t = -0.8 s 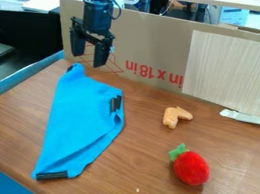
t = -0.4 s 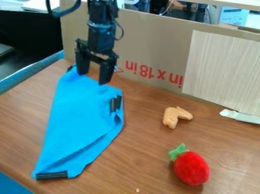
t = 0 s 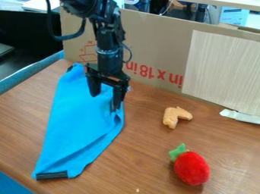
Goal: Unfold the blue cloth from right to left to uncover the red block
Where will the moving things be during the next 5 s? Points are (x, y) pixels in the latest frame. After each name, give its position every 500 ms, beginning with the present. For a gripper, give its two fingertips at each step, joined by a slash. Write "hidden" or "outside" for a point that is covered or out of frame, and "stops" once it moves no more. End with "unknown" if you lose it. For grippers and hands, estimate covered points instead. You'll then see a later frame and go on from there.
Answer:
blue cloth: (79, 122) (79, 122) (79, 122) (79, 122) (79, 122) (85, 123) (85, 124) (79, 120) (70, 119) (61, 120) (58, 122)
black robot gripper: (95, 96)/(116, 108) (99, 95)/(121, 103) (102, 94)/(125, 98) (102, 104)/(124, 111) (107, 111)/(119, 116) (115, 107)/(122, 111) (92, 92)/(98, 94) (51, 88)/(57, 90) (25, 91)/(31, 93) (4, 90)/(9, 92) (0, 84)/(2, 87)

